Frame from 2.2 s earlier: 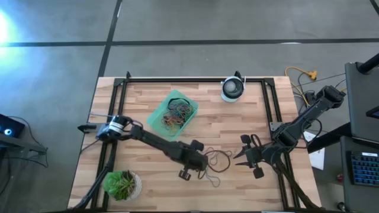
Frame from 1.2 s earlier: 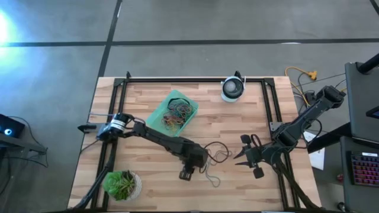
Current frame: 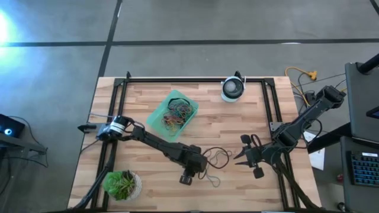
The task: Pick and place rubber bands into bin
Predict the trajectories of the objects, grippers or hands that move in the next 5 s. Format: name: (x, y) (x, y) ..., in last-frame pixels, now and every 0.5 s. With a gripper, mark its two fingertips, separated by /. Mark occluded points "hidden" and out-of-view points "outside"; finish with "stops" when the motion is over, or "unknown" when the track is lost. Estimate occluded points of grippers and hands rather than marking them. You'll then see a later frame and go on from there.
red rubber band: (207, 154) (207, 154) (207, 154) (206, 154) (205, 152) (204, 147) (203, 145) (198, 138) (192, 125) hidden hidden
robot's left gripper: (191, 167)/(190, 172) (191, 167)/(190, 170) (188, 166)/(187, 169) (187, 165)/(187, 165) (190, 152)/(190, 152) (192, 137)/(192, 137) (194, 136)/(194, 136) (196, 133)/(196, 133) (190, 118)/(190, 118) (180, 107)/(180, 107) (172, 106)/(172, 106)

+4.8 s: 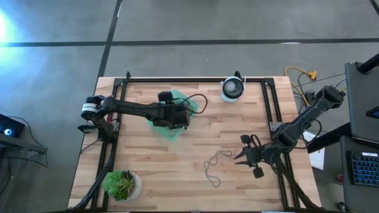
robot's left gripper: (174, 105)/(174, 105) (172, 105)/(173, 108) (178, 123)/(179, 128) (179, 162)/(177, 167) (177, 170)/(175, 175) stops
robot's right gripper: (235, 163)/(234, 159) (235, 163)/(234, 159) (233, 165)/(232, 161) (223, 166)/(222, 163) (216, 165)/(214, 159) (216, 165)/(214, 157) (216, 165)/(214, 158) (219, 165)/(218, 160) (220, 159)/(220, 159) (218, 152)/(218, 152) (214, 148)/(214, 148)

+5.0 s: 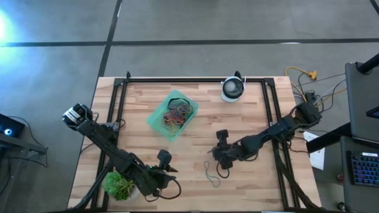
gray rubber band: (216, 151) (214, 144) (203, 136) (193, 127) (186, 117) (178, 108) stops
robot's left gripper: (178, 172)/(176, 177) (178, 172)/(176, 177) (178, 172)/(176, 177) (177, 172)/(176, 177) (177, 172)/(176, 177) (177, 172)/(176, 177) (179, 167)/(177, 172) (190, 160)/(189, 165) (202, 162)/(200, 166) (208, 165)/(205, 169) (207, 163)/(204, 167)
robot's right gripper: (214, 148)/(214, 148) (210, 139)/(210, 139) (202, 132)/(202, 132) (190, 118)/(190, 118) (183, 100)/(183, 100) (180, 99)/(180, 99) (185, 112)/(184, 106) (215, 133)/(213, 128) (237, 158)/(234, 152) (245, 173)/(242, 167) (246, 178)/(242, 172)

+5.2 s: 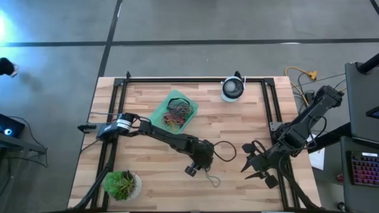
robot's left gripper: (206, 163)/(204, 167) (204, 163)/(202, 167) (200, 162)/(199, 164) (197, 162)/(197, 163) (198, 157)/(198, 157) (197, 147)/(197, 147) (190, 129)/(190, 129) (195, 143)/(195, 143) (194, 139)/(193, 142) (188, 134)/(187, 139) (187, 135)/(186, 139)

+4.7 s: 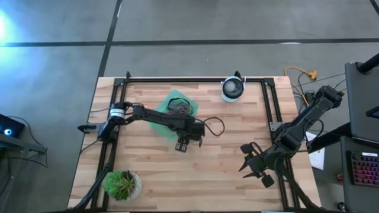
robot's left gripper: (187, 134)/(186, 139) (186, 136)/(185, 140) (186, 137)/(185, 139) (187, 135)/(187, 135) (194, 141)/(194, 141) (195, 129)/(195, 129) (183, 111)/(183, 111) (172, 107)/(172, 107) (172, 104)/(172, 107) (176, 101)/(177, 105) (161, 109)/(160, 114)
robot's right gripper: (243, 177)/(240, 172) (243, 177)/(240, 172) (243, 177)/(240, 172) (243, 177)/(240, 172) (243, 177)/(240, 172) (244, 179)/(241, 174) (244, 179)/(241, 174) (244, 179)/(241, 174) (243, 178)/(240, 173) (239, 177)/(236, 171) (253, 143)/(251, 136)

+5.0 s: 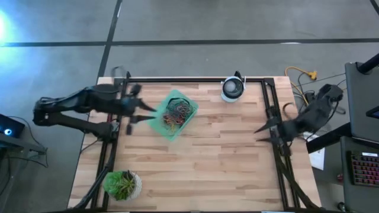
robot's left gripper: (161, 109)/(160, 114) (136, 116)/(135, 121) (129, 118)/(128, 122) (141, 121)/(141, 125) (146, 122)/(146, 127) (148, 124)/(148, 128) stops
robot's right gripper: (253, 143)/(251, 136) (270, 127)/(268, 121) (272, 125)/(269, 119) (272, 129)/(269, 123) (266, 135)/(263, 129) (265, 143)/(262, 137) (265, 152)/(262, 147) (259, 149)/(256, 144) (252, 139)/(250, 133) (241, 130)/(240, 124) (239, 131)/(239, 126)

